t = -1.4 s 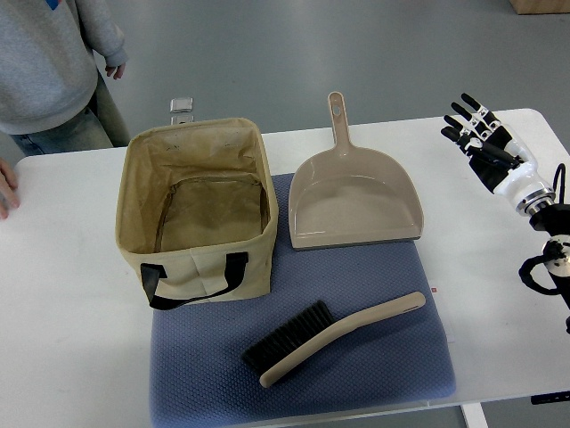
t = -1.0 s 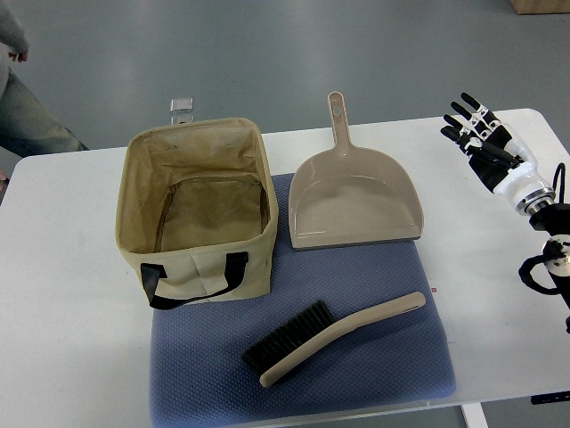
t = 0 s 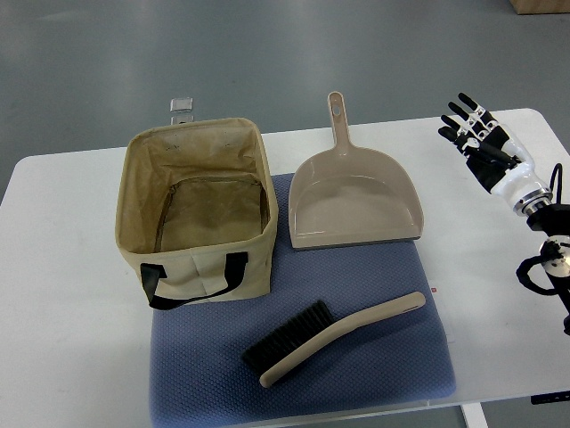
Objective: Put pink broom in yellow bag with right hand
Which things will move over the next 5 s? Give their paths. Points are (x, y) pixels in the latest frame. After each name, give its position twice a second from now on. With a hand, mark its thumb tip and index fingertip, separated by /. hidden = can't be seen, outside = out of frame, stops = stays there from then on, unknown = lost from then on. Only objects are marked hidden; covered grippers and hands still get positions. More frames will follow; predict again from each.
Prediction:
pink hand broom with black bristles: (319, 337) (319, 337) (319, 337) (319, 337) (319, 337) (319, 337) (319, 337) (319, 337) (319, 337) (320, 337) (328, 321)
white and black robot hand: (466, 148)/(439, 131) (465, 145)/(437, 128) (407, 156)/(408, 132) (396, 241)/(363, 176) (397, 310)/(342, 252) (395, 325)/(344, 290) (392, 326)/(346, 301) (386, 326)/(345, 307) (380, 326)/(341, 310) (378, 327)/(347, 312) (378, 293)/(358, 283)

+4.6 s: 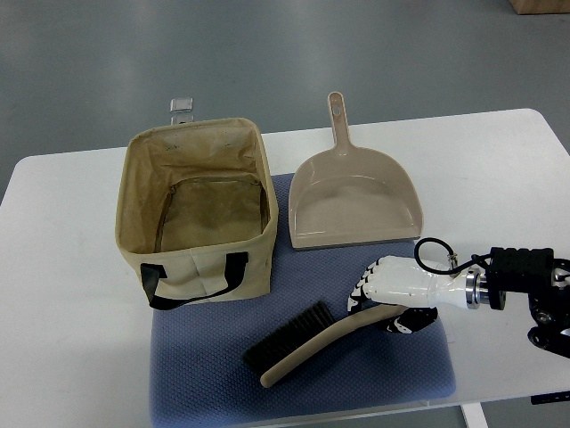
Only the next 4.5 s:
pink hand broom with black bristles: (320, 337) (330, 317) (341, 216) (315, 151) (243, 155) (214, 185) (209, 205) stops
white and black robot hand: (378, 326)/(349, 312) (379, 284)/(361, 275) (397, 183)/(381, 175) (378, 114)/(361, 106) (303, 110)/(284, 102) (303, 116)/(258, 52) (369, 93)/(372, 31) (432, 108)/(429, 81) (456, 139)/(431, 118) (449, 151)/(423, 130)

